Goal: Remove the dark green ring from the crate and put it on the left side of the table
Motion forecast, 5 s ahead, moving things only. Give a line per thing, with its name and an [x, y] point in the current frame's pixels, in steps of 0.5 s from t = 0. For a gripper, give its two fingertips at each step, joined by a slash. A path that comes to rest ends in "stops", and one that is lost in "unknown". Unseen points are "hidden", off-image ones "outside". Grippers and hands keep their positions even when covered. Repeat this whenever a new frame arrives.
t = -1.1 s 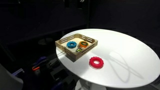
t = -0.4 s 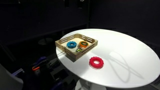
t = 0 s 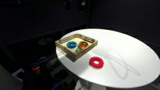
dark green ring: [84, 43] [84, 43] [84, 43] [84, 43] [84, 43] [84, 43] [84, 43] [84, 43] [84, 43] [84, 43] [87, 41]
gripper: [80, 12]/[69, 11] [85, 17]/[75, 16] [86, 26]/[78, 23] [87, 30]/[79, 26] [86, 32]/[79, 28] [86, 39]/[79, 35] [87, 44]/[80, 39] [88, 45]/[82, 40] [88, 45]/[82, 41] [88, 45]/[84, 42] [90, 43]/[86, 40]

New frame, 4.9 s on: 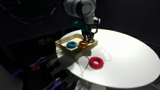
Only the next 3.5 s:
dark green ring: [85, 41] [92, 41] [98, 47] [97, 53] [98, 56] stops
gripper: [89, 43]/[85, 41] [95, 42]/[91, 39] [102, 49]/[98, 45] [101, 56]/[97, 51] [99, 57]/[94, 50] [96, 52]/[89, 45] [95, 43]/[87, 38] [98, 36]/[89, 32]

